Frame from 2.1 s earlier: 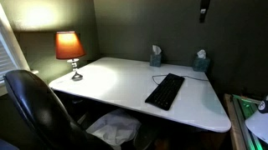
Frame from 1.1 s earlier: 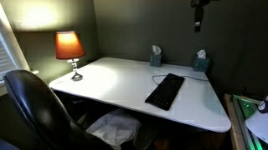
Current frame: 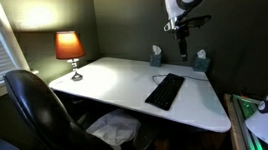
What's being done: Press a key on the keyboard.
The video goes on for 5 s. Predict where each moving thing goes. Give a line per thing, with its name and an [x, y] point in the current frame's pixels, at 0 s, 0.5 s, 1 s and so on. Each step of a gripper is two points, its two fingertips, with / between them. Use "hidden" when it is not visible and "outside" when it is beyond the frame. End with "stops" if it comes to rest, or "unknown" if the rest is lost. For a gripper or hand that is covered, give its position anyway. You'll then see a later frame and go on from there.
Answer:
gripper: [185, 58]/[185, 62] [185, 68]/[185, 73] [184, 75]/[184, 80] [183, 77]/[183, 82] [183, 78]/[184, 83] [179, 84]/[180, 87] [177, 88]/[177, 88] [176, 89]/[176, 89] [175, 89]/[175, 89] [174, 89]/[174, 89] [173, 90]/[173, 90]

